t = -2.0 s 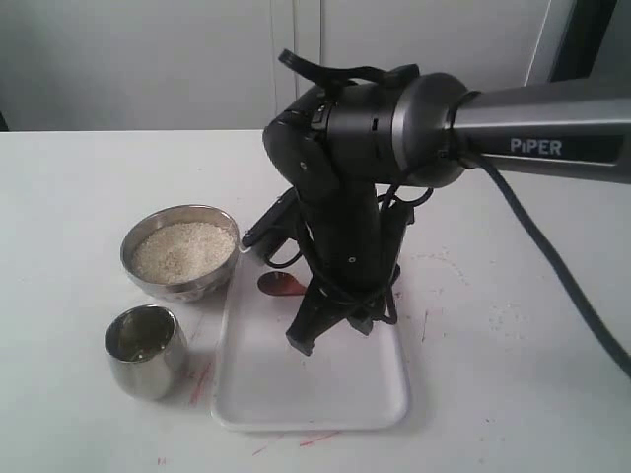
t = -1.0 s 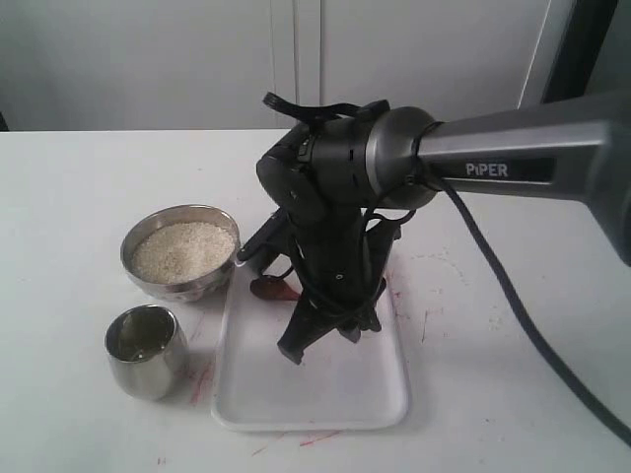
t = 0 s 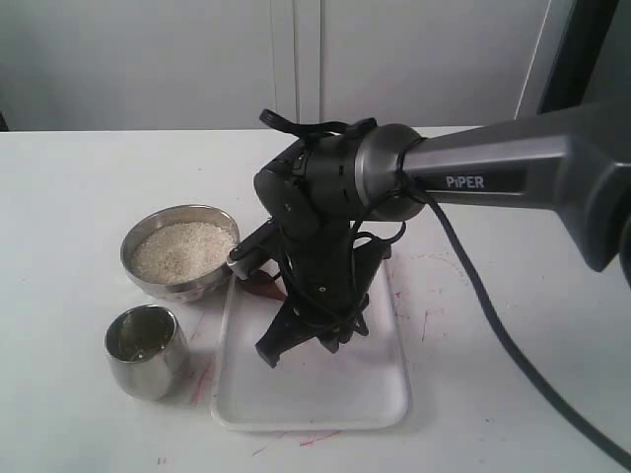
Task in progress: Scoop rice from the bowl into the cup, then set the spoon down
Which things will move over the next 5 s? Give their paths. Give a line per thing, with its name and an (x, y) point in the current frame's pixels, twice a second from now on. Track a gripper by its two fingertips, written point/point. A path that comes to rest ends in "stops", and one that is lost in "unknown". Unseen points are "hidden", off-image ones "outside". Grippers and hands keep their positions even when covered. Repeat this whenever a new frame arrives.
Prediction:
robot's right gripper: (332, 349)/(344, 337) (332, 351)/(345, 338) (331, 357)/(351, 337) (335, 342)/(343, 335) (302, 191)/(303, 190) (425, 227)/(426, 227) (475, 351)/(475, 351) (476, 381)/(476, 381) (477, 394)/(478, 394) (518, 397)/(518, 397) (568, 393)/(568, 392)

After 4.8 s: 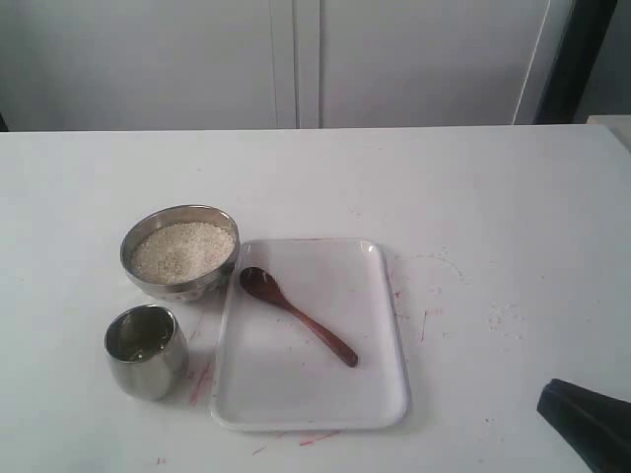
robot's right gripper: (549, 398)/(549, 398) (577, 384)/(577, 384) (620, 354)/(621, 354) outside outside outside stops

